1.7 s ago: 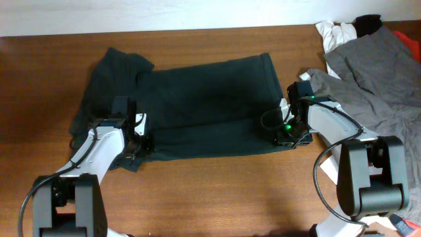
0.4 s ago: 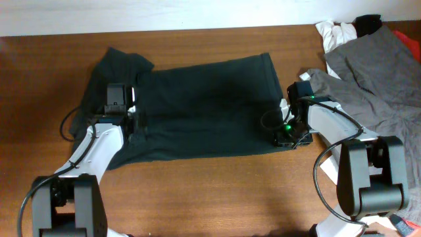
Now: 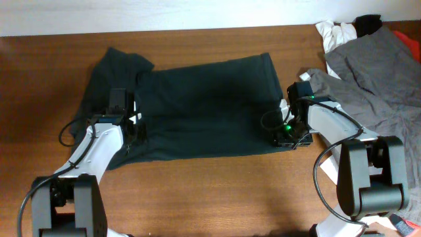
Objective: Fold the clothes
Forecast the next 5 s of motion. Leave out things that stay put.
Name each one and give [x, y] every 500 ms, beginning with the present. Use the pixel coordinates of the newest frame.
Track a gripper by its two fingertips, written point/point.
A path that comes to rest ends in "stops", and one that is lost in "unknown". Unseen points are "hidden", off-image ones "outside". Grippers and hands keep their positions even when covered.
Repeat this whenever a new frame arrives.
dark green t-shirt: [178, 111] [178, 111] [179, 111] [184, 124] [185, 130] stops
robot's left gripper: [122, 138]/[141, 135] [109, 152]/[129, 146] [105, 157]/[125, 150] [105, 176]/[124, 167] [101, 181]/[119, 172] [81, 134]/[110, 121] [87, 71]/[114, 66] [94, 68]/[115, 64] [104, 72]/[116, 70] [111, 76]/[112, 76] [116, 92]/[116, 92]
robot's right gripper: [274, 145]/[290, 144] [272, 144]/[292, 144] [278, 144]/[293, 144] [284, 170]/[300, 171] [285, 176]/[303, 178] [282, 136]/[311, 138] [279, 137]/[309, 138] [280, 138]/[309, 138] [280, 138]/[308, 139] [280, 137]/[307, 138] [274, 102]/[299, 103]

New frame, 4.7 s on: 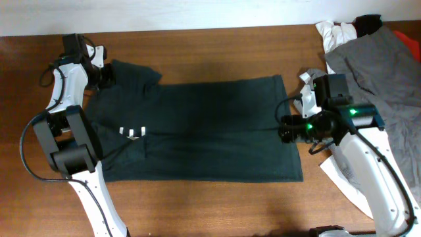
dark green t-shirt: [185, 130] [185, 130] [185, 131] [185, 131] [185, 131] [186, 129] [188, 129] [188, 137] [187, 143] [187, 147] [187, 148]
robot's left gripper: [112, 81]/[113, 81] [116, 92]/[116, 92] [117, 90]/[117, 90] [117, 90]/[117, 90] [116, 89]/[116, 89] [113, 81]/[113, 81] [111, 81]/[111, 81] [104, 104]/[104, 104] [99, 115]/[99, 115] [90, 118]/[90, 118] [93, 137]/[93, 137]
robot's right gripper: [279, 131]/[306, 132] [271, 82]/[296, 82] [270, 71]/[291, 71] [269, 74]/[287, 74] [275, 76]/[279, 76] [283, 77]/[284, 77] [290, 68]/[290, 68] [294, 94]/[294, 94] [305, 105]/[305, 105] [305, 119]/[305, 119] [305, 141]/[305, 141]

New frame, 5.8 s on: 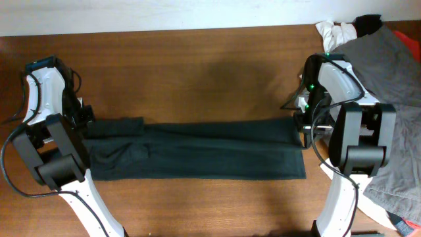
robot's left gripper: [87, 141]/[87, 141] [85, 146]/[85, 146] [83, 152]/[90, 149] [75, 127]/[86, 122] [115, 107]/[127, 104] [129, 119]/[143, 117] [133, 125]/[142, 123] [137, 126]/[137, 126] [134, 127]/[134, 127] [163, 137]/[163, 137] [163, 148]/[165, 149]

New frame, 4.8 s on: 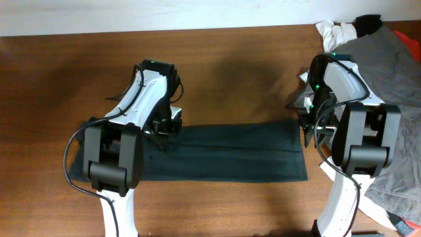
dark green t-shirt: [189, 152] [189, 152] [189, 152] [189, 152] [189, 152] [192, 153] [195, 151] [198, 148] [196, 147] [183, 148] [176, 150]
robot's left gripper: [164, 149]/[164, 149] [161, 146]/[170, 147] [148, 134]/[148, 134] [153, 160]/[153, 160] [147, 138]/[155, 138] [124, 131]/[136, 129] [124, 131]/[135, 129] [121, 131]/[132, 129] [100, 134]/[111, 131] stops
robot's right gripper: [306, 147]/[315, 148] [306, 147]/[315, 148] [306, 147]/[315, 148] [306, 147]/[315, 147] [299, 139]/[317, 140] [290, 147]/[305, 147] [286, 149]/[295, 149] [285, 148]/[285, 148] [299, 120]/[299, 120] [244, 128]/[245, 128] [211, 137]/[215, 134]

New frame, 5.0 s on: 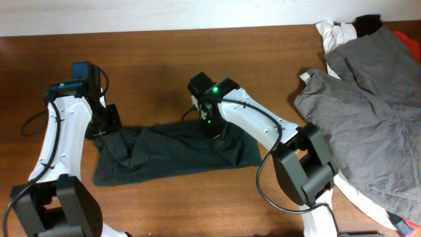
robot's left gripper: [100, 134]/[112, 131] [100, 134]/[112, 131] [100, 133]/[112, 129] [101, 133]/[113, 129] [101, 133]/[113, 129] [100, 133]/[114, 128] [100, 133]/[114, 128] [96, 137]/[117, 130] [88, 151]/[110, 141] [101, 162]/[122, 153] [94, 159]/[117, 150]
robot's right gripper: [211, 137]/[215, 134] [197, 145]/[206, 138] [238, 128]/[250, 124] [231, 144]/[243, 140] [202, 165]/[211, 157] [214, 106]/[224, 100] [195, 132]/[204, 126] [200, 117]/[217, 108] [236, 90]/[257, 83] stops

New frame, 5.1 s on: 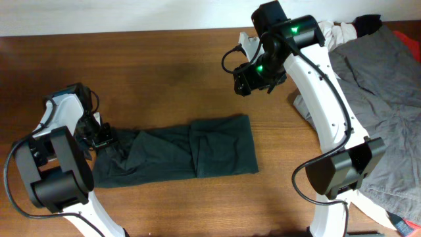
dark green t-shirt: [174, 153] [177, 152] [138, 149] [125, 146] [150, 146] [155, 147] [155, 147] [155, 147] [160, 150] [165, 154] [171, 157]
robot's left gripper: [93, 158]/[116, 150] [111, 153]/[116, 151] [78, 143]/[79, 142] [83, 130]/[84, 129] [145, 122]/[147, 121] [162, 126]/[164, 126] [159, 125]/[170, 125] [102, 115]/[114, 111] [111, 134]/[123, 130] stops
robot's right gripper: [236, 91]/[257, 84] [237, 92]/[257, 85] [242, 91]/[263, 85] [262, 87]/[284, 83] [263, 89]/[285, 84] [263, 89]/[285, 85] [262, 90]/[285, 85] [198, 120]/[218, 108] [148, 164]/[162, 144] [153, 161]/[163, 150] [184, 174]/[189, 171]

